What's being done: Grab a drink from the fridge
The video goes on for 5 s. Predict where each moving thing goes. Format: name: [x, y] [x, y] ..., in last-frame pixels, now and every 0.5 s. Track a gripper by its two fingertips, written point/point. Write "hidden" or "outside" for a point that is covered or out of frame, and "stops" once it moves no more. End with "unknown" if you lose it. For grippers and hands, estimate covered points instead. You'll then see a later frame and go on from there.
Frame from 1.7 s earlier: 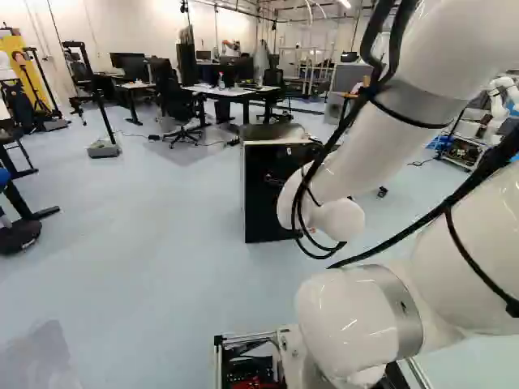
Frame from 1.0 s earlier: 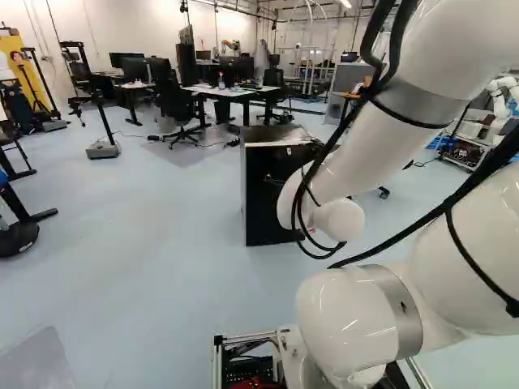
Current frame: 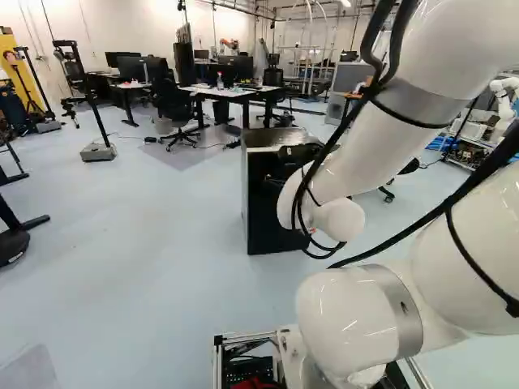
black mini fridge door: [285, 199] [288, 201] [292, 203] [296, 206] stops
robot's right gripper: [268, 177]/[303, 176] [268, 177]/[303, 176] [268, 177]/[303, 176] [268, 177]/[303, 176] [267, 177]/[303, 175] [261, 172]/[296, 171] [257, 164]/[291, 165] [253, 159]/[288, 163] [250, 155]/[284, 162] [248, 154]/[280, 163] [244, 160]/[275, 170]

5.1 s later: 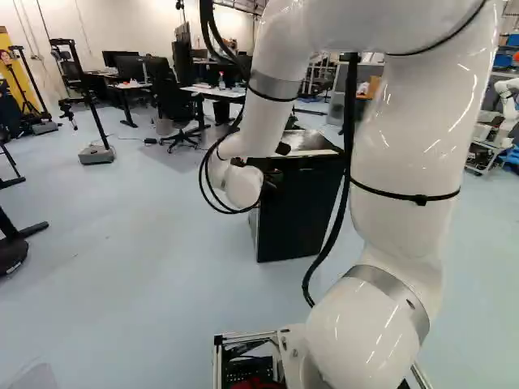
robot's right gripper: [244, 161]/[274, 171] [243, 164]/[272, 175] [246, 164]/[273, 176] [251, 166]/[276, 178] [253, 165]/[277, 179] [255, 163]/[278, 178] [257, 162]/[279, 177] [257, 163]/[280, 176] [257, 163]/[280, 176] stops

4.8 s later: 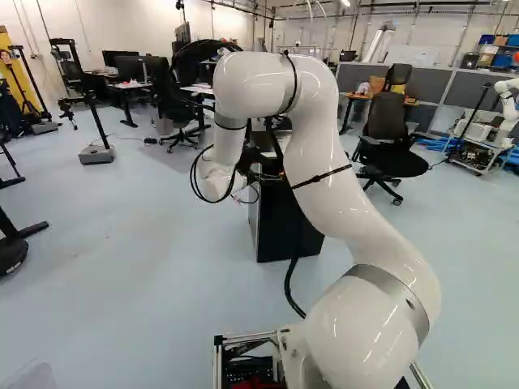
black mini fridge door: [297, 207] [297, 207] [297, 207] [298, 210] [299, 214] [302, 219] stops
robot's right gripper: [259, 161]/[282, 174] [261, 160]/[283, 174] [264, 161]/[286, 175] [266, 164]/[288, 178] [269, 171]/[293, 185] [273, 179]/[299, 193] [275, 181]/[302, 195] [273, 181]/[299, 196] [268, 175]/[291, 192] [274, 171]/[295, 189] [285, 171]/[305, 190]

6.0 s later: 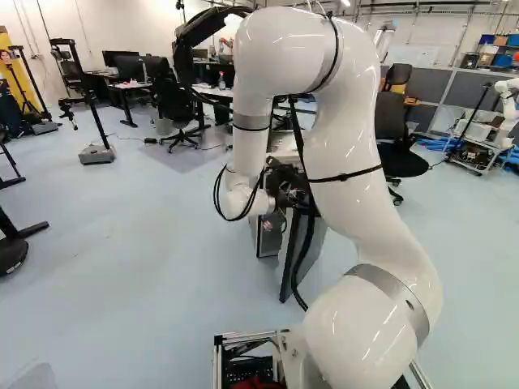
black mini fridge door: [312, 230] [321, 234] [330, 238] [339, 240] [351, 239] [360, 236] [367, 233] [375, 229] [379, 227] stops
robot's right gripper: [306, 186]/[330, 205] [320, 196]/[347, 217] [338, 205]/[367, 228] [359, 209]/[384, 236] [378, 209]/[395, 239] [395, 209]/[403, 239] [411, 208]/[410, 237] [421, 207]/[415, 235] [426, 205]/[419, 233] [424, 203]/[426, 232] [413, 194]/[429, 224]

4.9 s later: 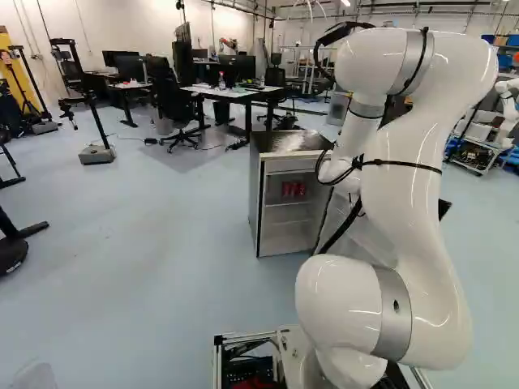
robot's right gripper: [416, 196]/[430, 225] [396, 191]/[421, 218] [369, 188]/[400, 210] [339, 187]/[373, 203] [320, 187]/[353, 197] [303, 188]/[334, 193] [291, 192]/[320, 193] [286, 196]/[313, 195] [284, 202]/[311, 201] [283, 207]/[309, 206] [279, 207]/[304, 205]

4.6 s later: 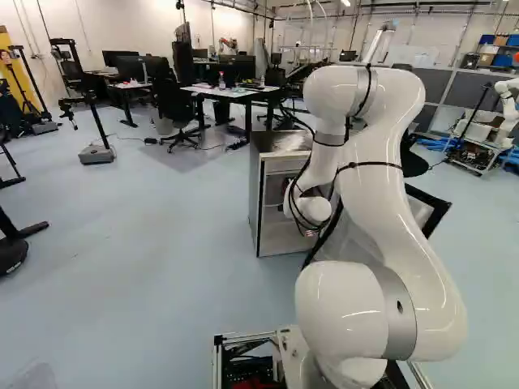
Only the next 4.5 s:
robot's right gripper: [282, 207]/[308, 206] [278, 207]/[302, 204] [275, 206]/[298, 203] [275, 205]/[298, 202] [276, 202]/[298, 199] [276, 198]/[297, 195] [275, 196]/[296, 194] stops

